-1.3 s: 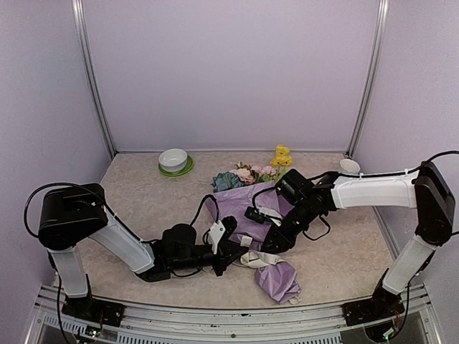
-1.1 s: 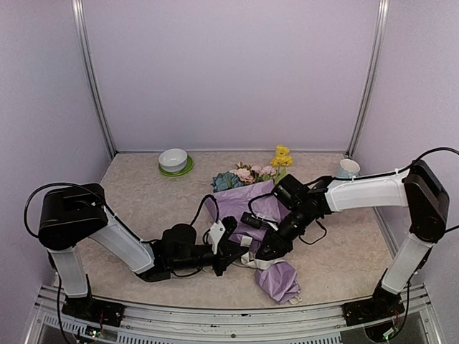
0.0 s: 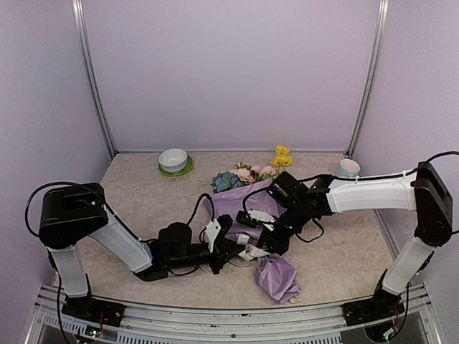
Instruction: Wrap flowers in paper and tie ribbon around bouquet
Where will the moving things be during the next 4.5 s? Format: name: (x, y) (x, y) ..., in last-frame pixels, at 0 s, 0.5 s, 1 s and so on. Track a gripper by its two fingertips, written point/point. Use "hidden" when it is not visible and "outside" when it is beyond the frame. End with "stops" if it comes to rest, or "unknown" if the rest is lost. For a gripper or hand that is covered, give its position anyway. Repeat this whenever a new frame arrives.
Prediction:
flower bouquet in purple paper: (254, 219) (254, 219) (254, 218) (256, 218) (252, 217) (247, 217) stops
robot's left gripper: (244, 247)/(244, 247) (244, 246)/(244, 246) (247, 248)/(247, 248) (243, 249)/(243, 249) (228, 250)/(228, 250) (215, 247)/(215, 247) (206, 245)/(206, 245) (202, 245)/(202, 245) (197, 246)/(201, 247) (167, 224)/(187, 223)
robot's right gripper: (255, 254)/(255, 254) (261, 229)/(261, 229) (266, 226)/(266, 225) (285, 230)/(286, 230) (304, 246)/(304, 246) (304, 249)/(304, 249) (302, 246)/(302, 246) (303, 245)/(303, 245) (306, 245)/(307, 245) (313, 211)/(332, 213)

